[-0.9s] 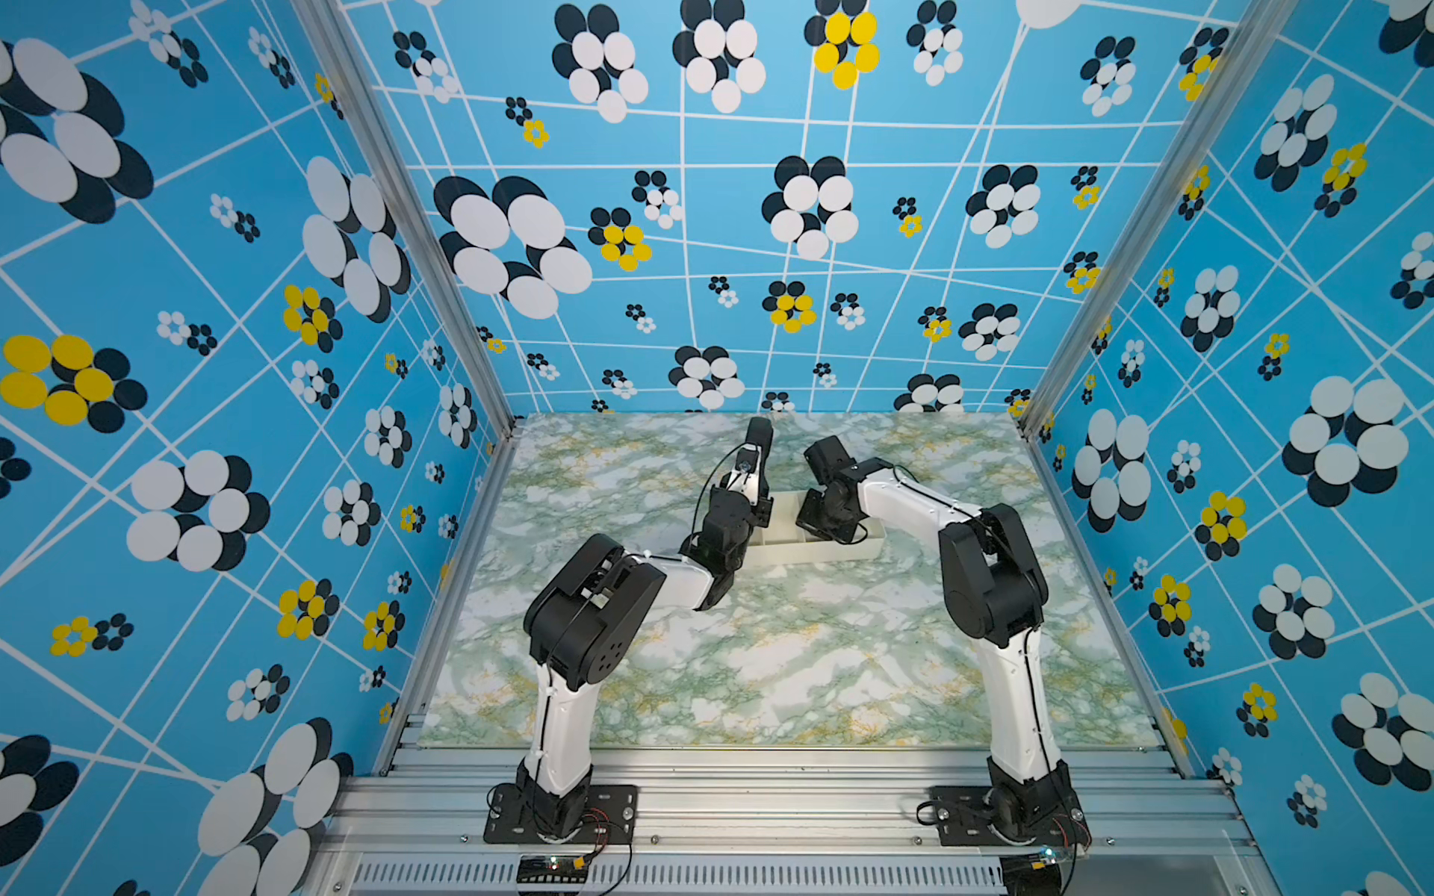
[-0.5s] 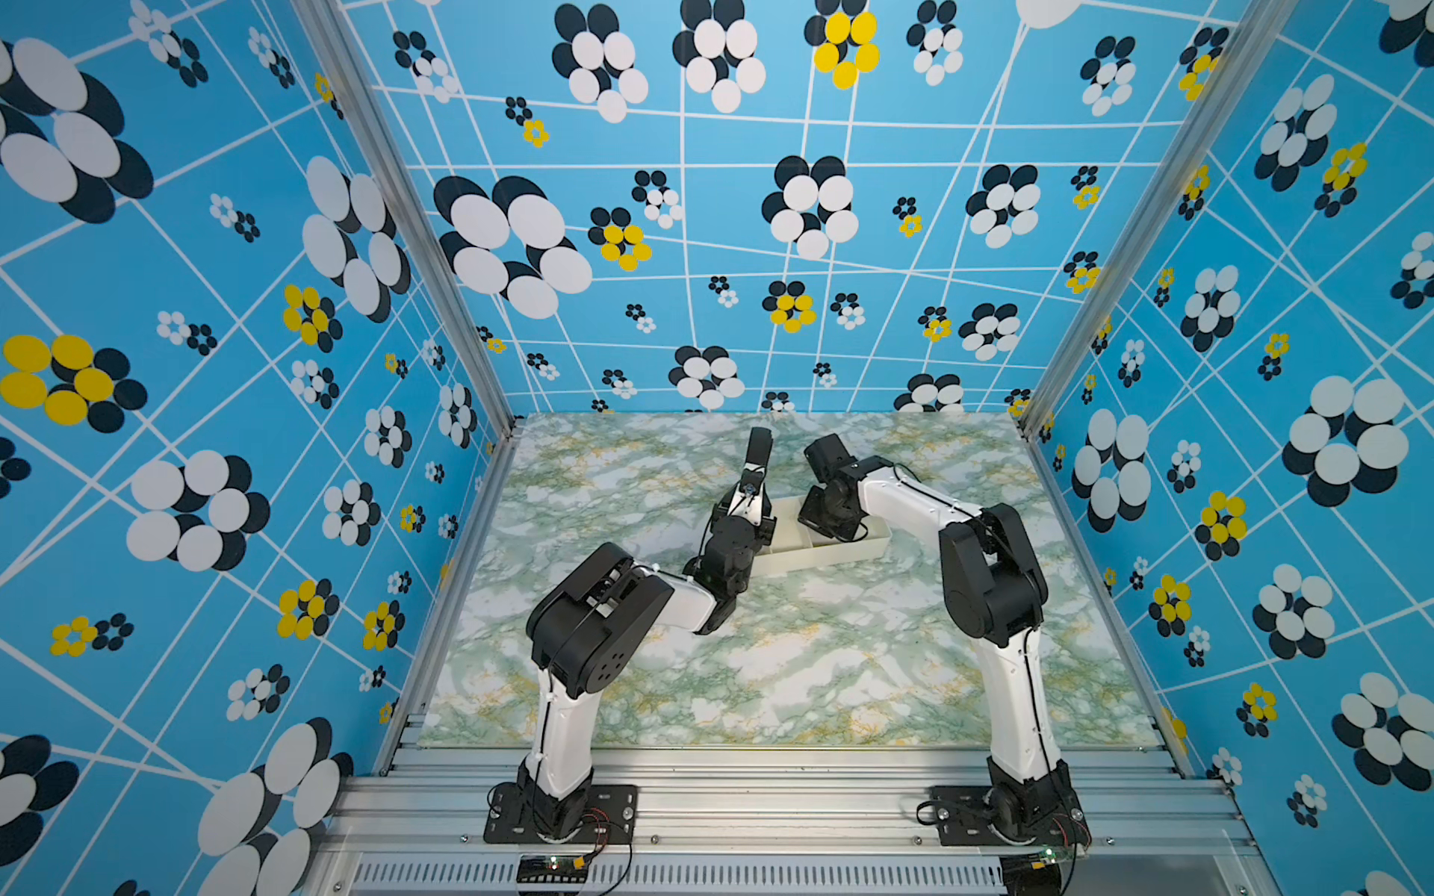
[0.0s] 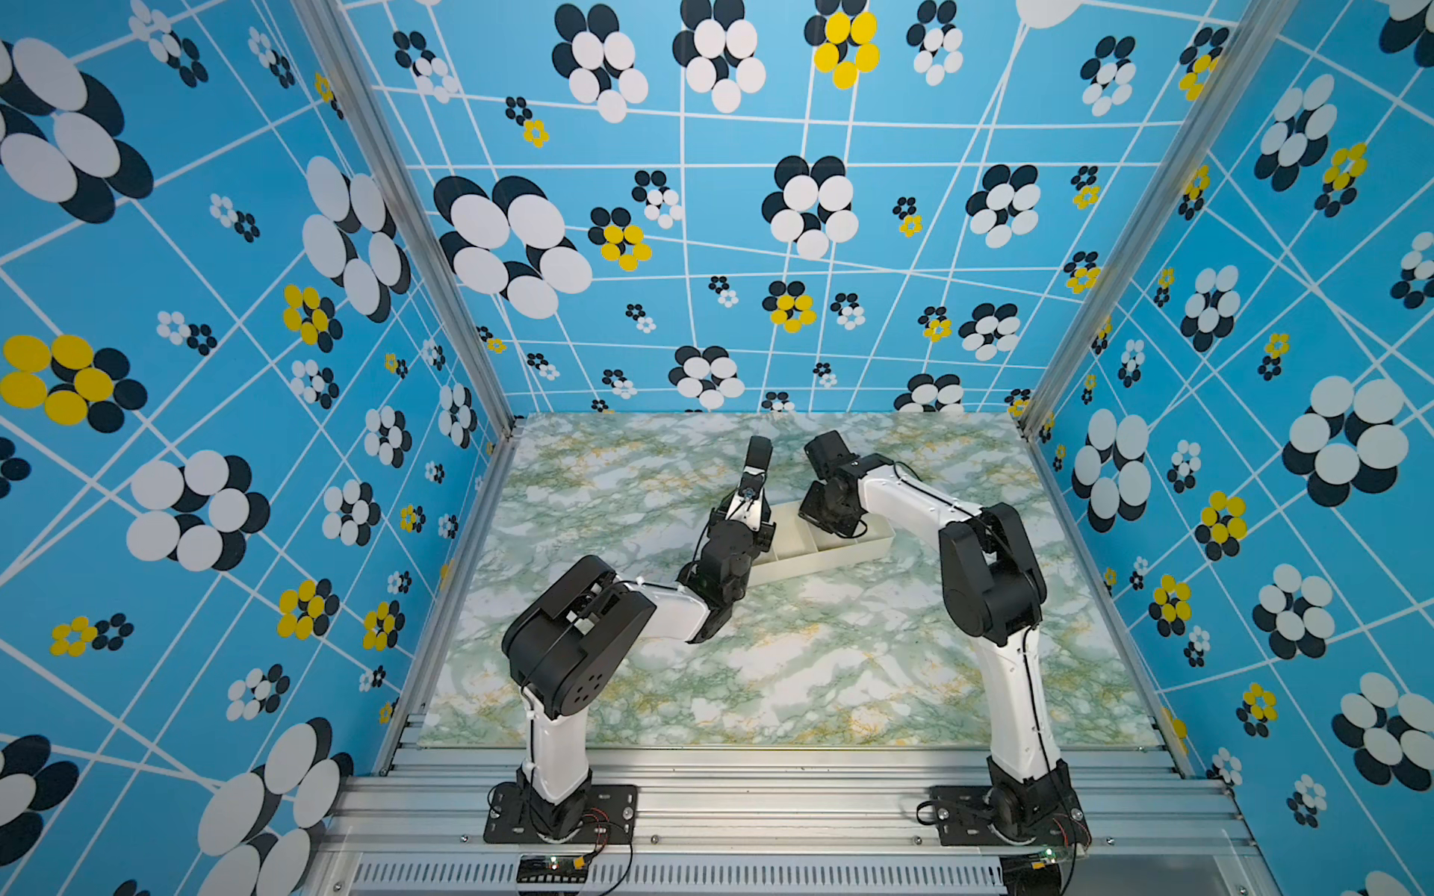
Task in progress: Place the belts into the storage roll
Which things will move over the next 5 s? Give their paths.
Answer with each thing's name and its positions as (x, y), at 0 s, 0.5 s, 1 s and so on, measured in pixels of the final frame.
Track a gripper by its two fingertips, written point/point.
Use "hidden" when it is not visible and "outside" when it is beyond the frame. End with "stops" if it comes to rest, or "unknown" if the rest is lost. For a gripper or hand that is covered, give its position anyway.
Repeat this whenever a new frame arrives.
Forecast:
robot's left gripper: (744, 483)/(762, 488) (749, 486)/(768, 490) (758, 494)/(777, 498) (755, 511)/(774, 514) (742, 517)/(761, 518) (740, 523)/(758, 522) (741, 521)/(759, 521) (747, 521)/(766, 521) (739, 533)/(772, 535) (731, 533)/(772, 544) (738, 523)/(784, 543)
robot's right gripper: (818, 522)/(819, 522) (816, 490)/(849, 505) (832, 538)/(866, 546) stops

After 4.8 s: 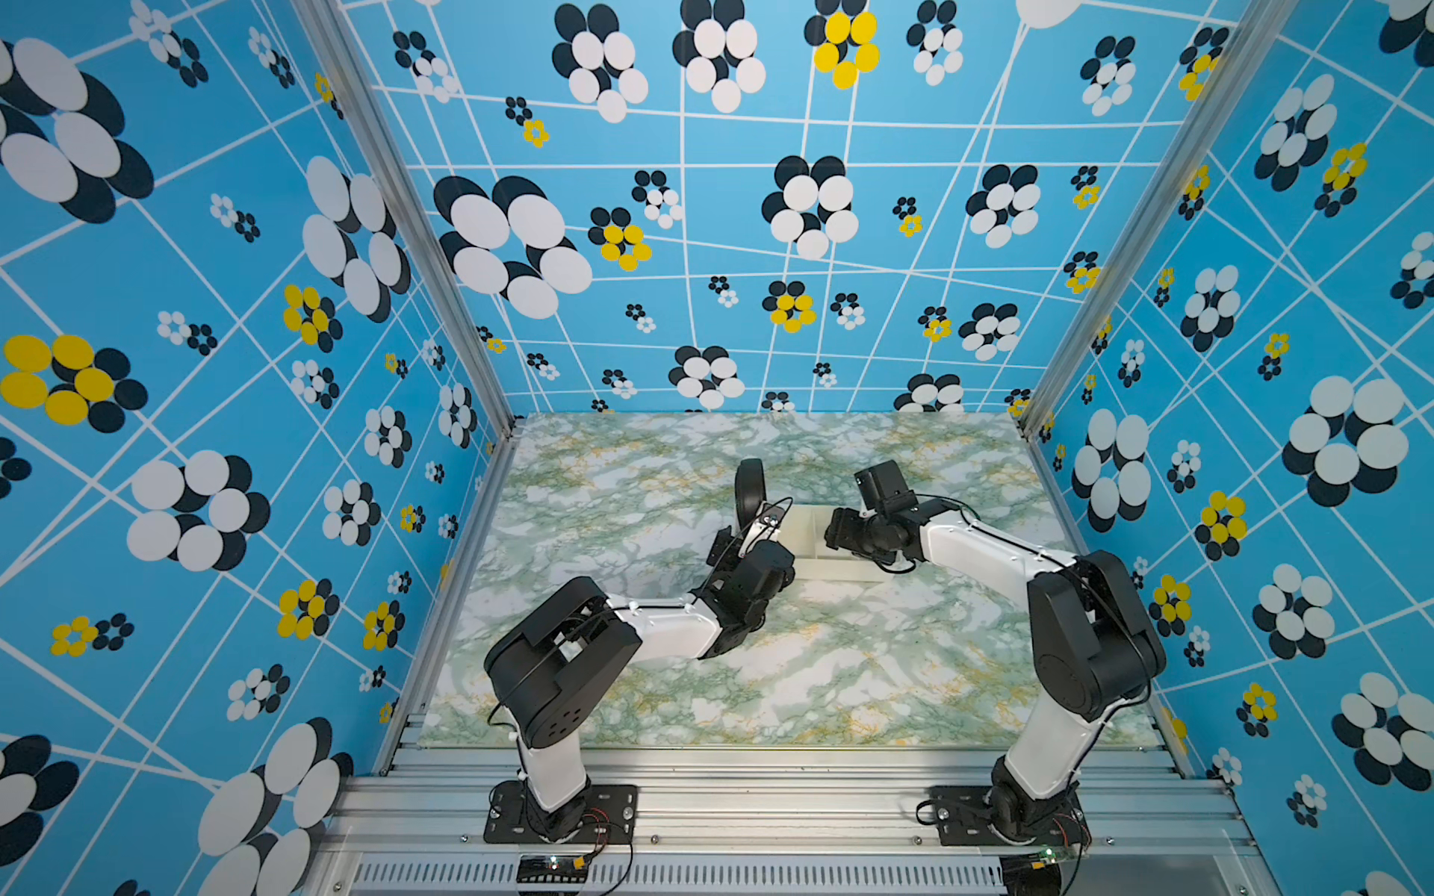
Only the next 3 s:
robot's left gripper: (732, 528)/(776, 543) (737, 506)/(788, 530) (658, 485)/(721, 499) (569, 538)/(629, 538) stops
robot's right gripper: (826, 534)/(860, 545) (830, 523)/(866, 532) (882, 500)/(925, 509) (972, 558)/(1018, 571) (945, 530)/(993, 538) (934, 546)/(987, 551) (935, 544)/(988, 550)

